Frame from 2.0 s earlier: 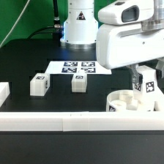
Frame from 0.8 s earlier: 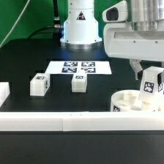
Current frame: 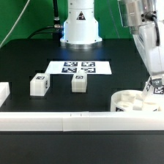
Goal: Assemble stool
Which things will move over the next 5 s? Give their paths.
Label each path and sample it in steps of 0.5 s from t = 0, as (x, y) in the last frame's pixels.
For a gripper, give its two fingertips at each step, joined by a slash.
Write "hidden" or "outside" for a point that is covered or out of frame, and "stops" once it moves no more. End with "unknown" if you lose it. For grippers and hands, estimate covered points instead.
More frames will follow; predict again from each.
gripper: (153, 79)/(156, 85) (159, 80)/(154, 85) (162, 72)/(155, 80) (160, 67)/(162, 73) (157, 65)/outside (150, 67)/outside (144, 70)/outside (148, 77)/outside (151, 82)/outside (150, 83)/outside (152, 82)/(162, 79)

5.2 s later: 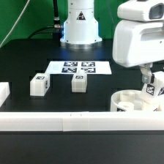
white stool leg: (154, 89) (153, 89) (150, 88) (148, 88) (148, 87) stops
gripper: (150, 82)/(163, 79) (146, 80)/(163, 81) (145, 79)/(162, 82) (145, 79)/(157, 83) (150, 78)/(155, 83) (153, 78)/(150, 83) (157, 77)/(150, 83) (159, 63)/(158, 68) (152, 62)/outside (148, 62)/outside (144, 66)/outside

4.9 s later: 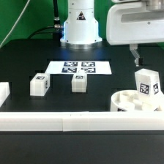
white stool leg: (148, 87) (148, 87) (148, 87) (148, 87) (148, 87) (149, 87) (150, 87) (150, 86) (149, 86) (149, 87) (152, 87)
round white stool seat: (135, 105) (135, 105) (135, 105) (135, 105) (135, 105) (135, 105) (134, 104) (133, 103) (132, 102) (132, 102) (133, 102)
gripper: (143, 64)/outside (142, 69)/outside (142, 72)/outside (140, 76)/(160, 70) (140, 82)/(161, 75) (144, 82)/(158, 78) (144, 81)/(158, 79) (143, 79)/(160, 80) (143, 78)/(159, 81) (148, 78)/(156, 81) (151, 77)/(154, 81)

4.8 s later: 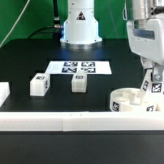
white stool leg: (152, 87) (151, 87) (150, 87) (147, 87) (144, 87) stops
round white stool seat: (134, 102) (133, 101) (131, 99) (129, 98) (128, 98) stops
gripper: (150, 77)/(156, 81) (153, 78)/(149, 81) (156, 79)/(147, 82) (154, 78)/(142, 80) (144, 78)/(124, 80) (129, 62)/(111, 61) (117, 65)/(103, 63) (95, 61)/(83, 58) (84, 67)/(86, 66) (80, 67)/(95, 66) (81, 73)/(109, 74)

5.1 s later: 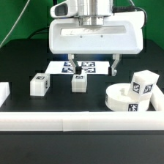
white stool leg: (79, 81) (79, 81) (79, 81) (79, 81) (79, 81) (79, 81) (79, 81) (79, 82) (80, 75) (80, 63) (81, 60)
gripper: (80, 74)/(108, 75) (66, 77)/(95, 77) (60, 79)/(88, 79) (65, 78)/(92, 78) (65, 75)/(91, 74) (64, 82)/(89, 83) (64, 83)/(89, 83) (69, 82)/(85, 83) (72, 81)/(85, 82) (74, 56)/(88, 55) (74, 60)/(88, 59)

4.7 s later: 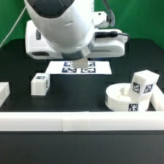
white stool leg: (80, 59) (82, 60) (86, 61) (95, 60) (103, 61) (116, 64) (115, 65) (116, 66) (116, 69) (116, 72) (116, 75)
gripper: (73, 58)/(87, 58) (78, 55)/(92, 54) (75, 61)/(90, 60) (85, 58)/(102, 57) (88, 56)/(105, 56) (109, 59)/(126, 58) (107, 58)/(124, 58) (107, 59)/(123, 59) (112, 63)/(128, 63) (109, 66)/(124, 67) (108, 70)/(124, 70)

